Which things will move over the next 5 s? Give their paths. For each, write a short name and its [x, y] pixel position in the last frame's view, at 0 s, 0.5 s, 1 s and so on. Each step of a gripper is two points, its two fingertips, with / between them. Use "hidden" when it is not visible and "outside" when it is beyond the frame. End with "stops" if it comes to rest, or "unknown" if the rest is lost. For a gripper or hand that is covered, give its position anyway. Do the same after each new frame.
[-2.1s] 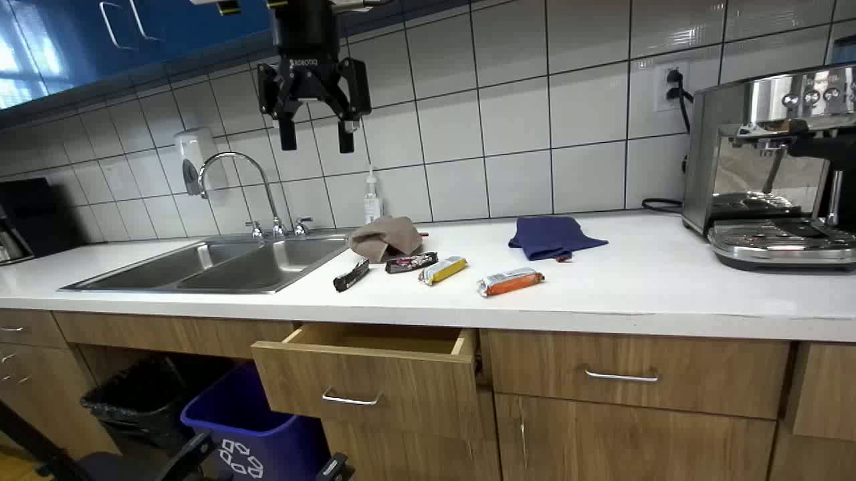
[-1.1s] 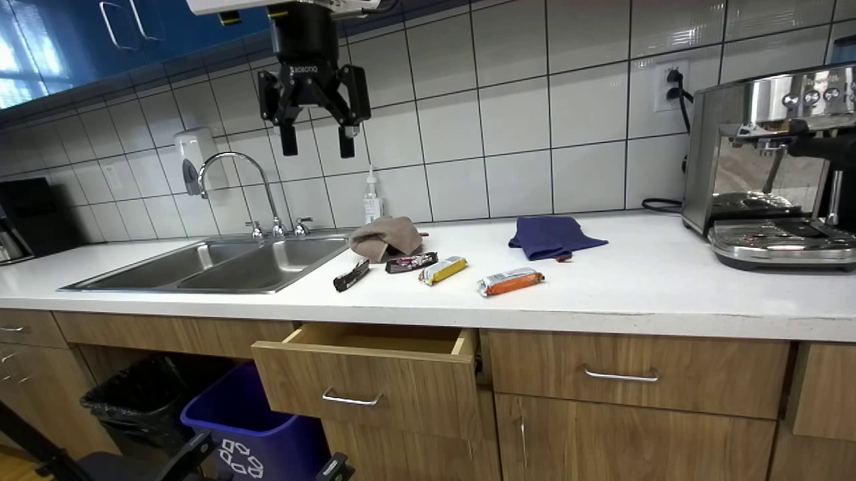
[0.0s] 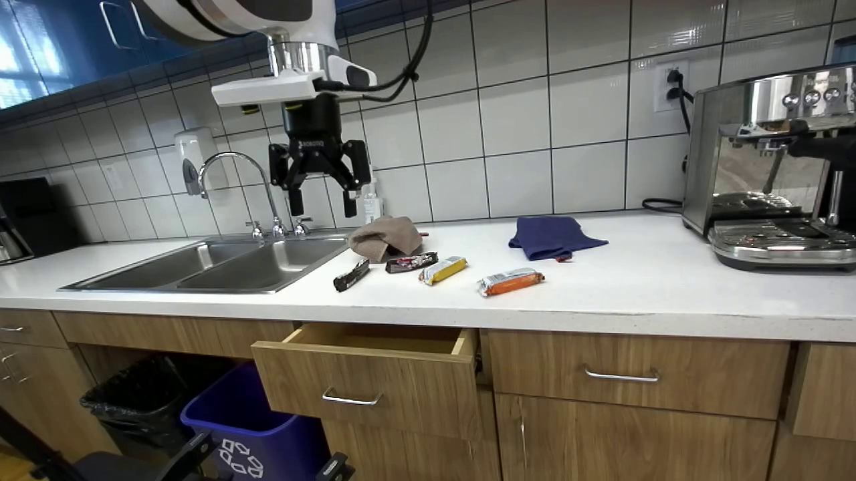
gripper: [352, 216]/[301, 216] [359, 237]/[310, 237] [363, 259]/[315, 260] [368, 277]/[321, 277] [374, 297]/[329, 297] [379, 316]/[334, 316] [385, 324]/[342, 325] [390, 331]/[348, 331] [394, 337]/[353, 337] [394, 348]/[353, 348] [393, 355]/[352, 354]

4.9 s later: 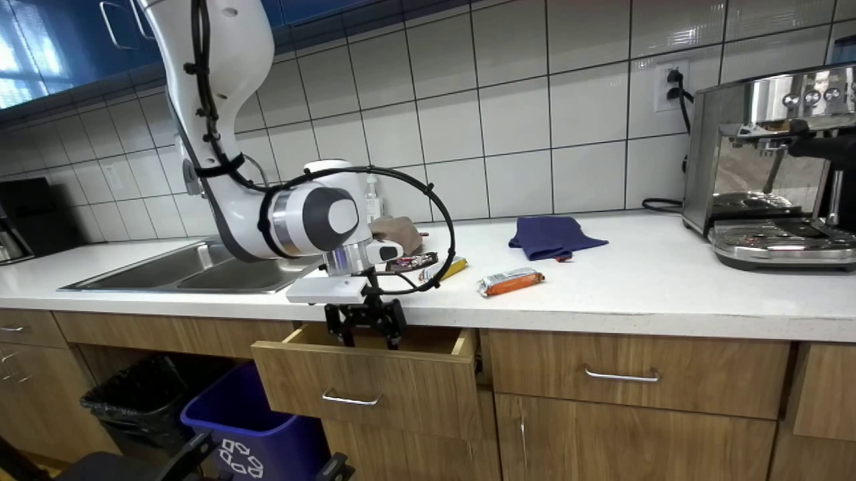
wooden drawer with metal handle: [370, 375] [370, 377] [366, 381] [362, 385] [354, 396] [342, 406] stops
gripper: [393, 354]/[352, 354] [392, 357]/[350, 356] [387, 366]/[345, 366] [382, 376]/[339, 374] [368, 395]/[324, 392] [353, 419]/[306, 414] [352, 416]/[308, 408] [353, 369]/[313, 360] [351, 333]/[313, 325] [350, 307]/[312, 298] [353, 292]/[316, 283]

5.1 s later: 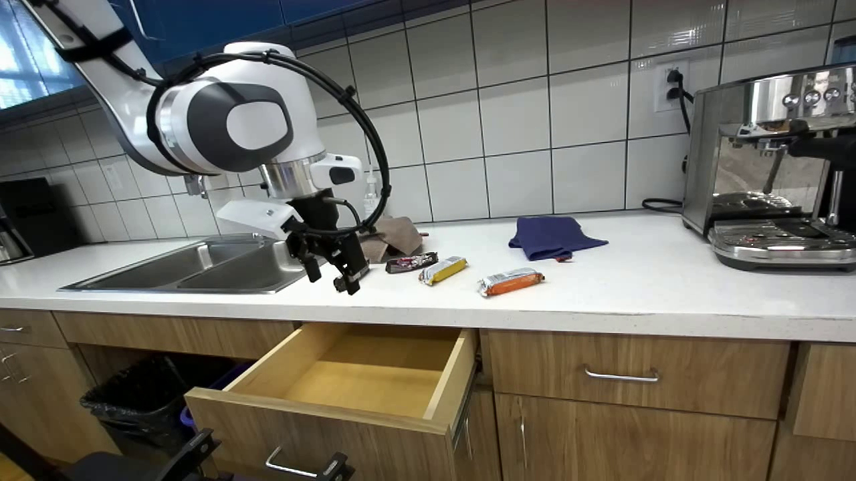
gripper: [354, 290]/[316, 281] [365, 266]/[329, 257] [386, 253]/[351, 245] [409, 252]/[376, 244] [429, 255]/[397, 247] [439, 261]/[408, 253] [446, 267]/[416, 258] [450, 270]/[421, 262] [450, 274]/[427, 267] stops

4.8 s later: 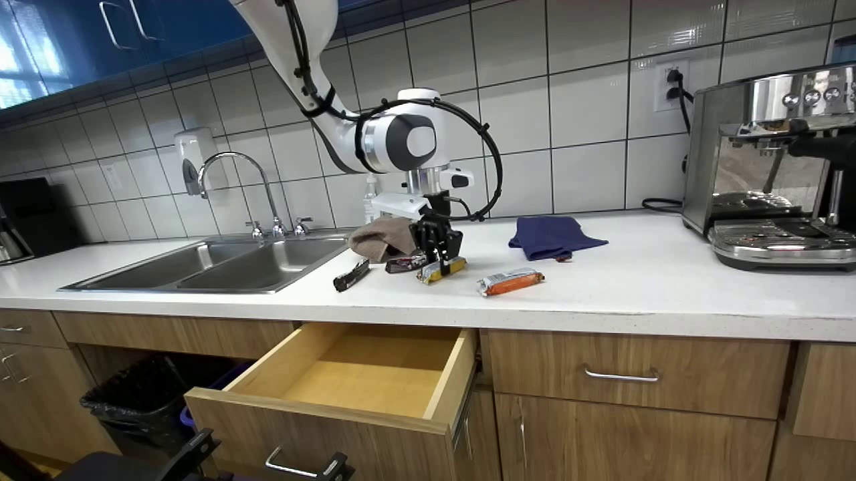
yellow snack bar: [441, 270] [428, 276] [414, 282] [399, 291] [381, 309] [368, 327] [367, 340] [374, 346] [382, 355] [390, 369] [399, 394]
gripper: [446, 275]/[433, 271] [440, 275]/[427, 271] [423, 281]/[410, 277] [403, 295]/[390, 290] [385, 314]/[371, 308] [369, 336]/[355, 328] [370, 344]/[355, 336] [376, 353]/[362, 344] [385, 363]/[371, 354] [390, 370]/[375, 360] [399, 365]/[370, 344]

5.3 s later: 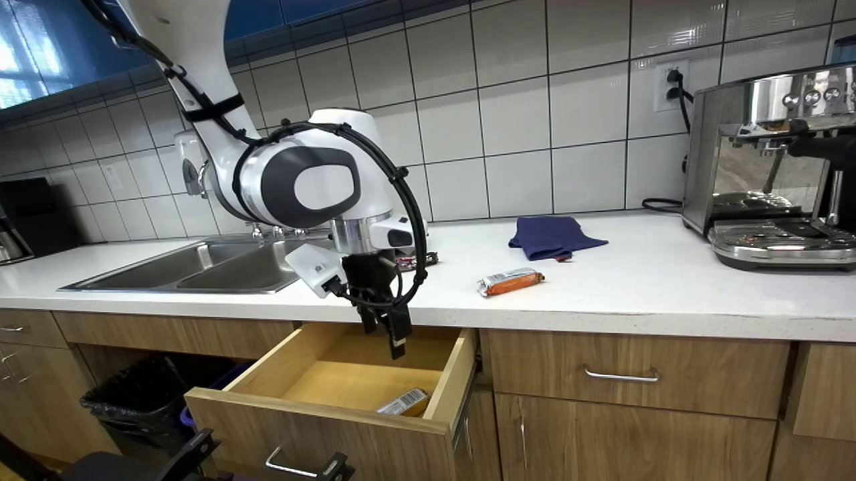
gripper: [399, 355]/[370, 334] [392, 331]/[365, 308] [398, 305]/[371, 283] [423, 280]/[395, 261] [452, 268]/[422, 251] [478, 267]/[447, 251] [504, 274]/[473, 258] [517, 282]/[486, 267] [521, 282]/[490, 268] [525, 284]/[495, 271] [522, 288]/[502, 279]

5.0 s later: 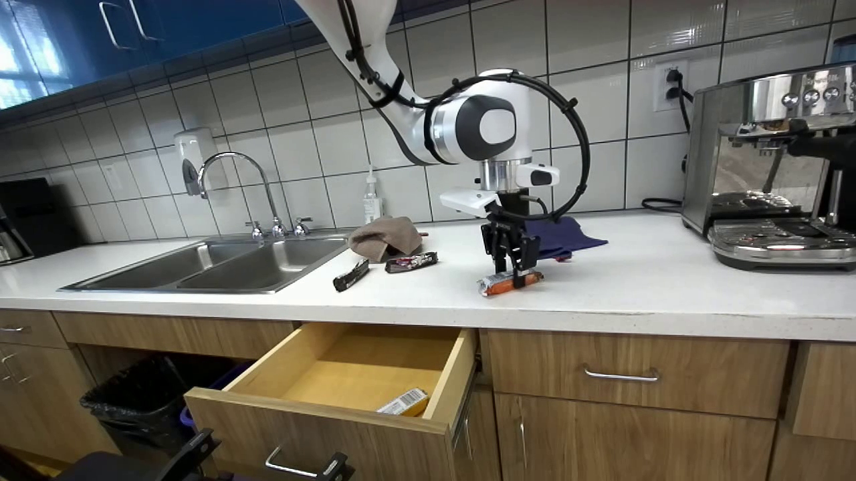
orange snack bar: [510, 282] [510, 280] [510, 277] [491, 282] [473, 287] [447, 297] [420, 314] [397, 330] [397, 336] [398, 340] [399, 343]
gripper: [522, 288]/[502, 279] [520, 287]/[506, 281] [519, 284]/[506, 278] [506, 284]/[493, 278] [484, 292]/[470, 286] [458, 304]/[444, 298] [432, 319]/[417, 313] [411, 336]/[396, 329] [403, 338]/[387, 332] [407, 342]/[392, 336] [414, 349]/[398, 343]

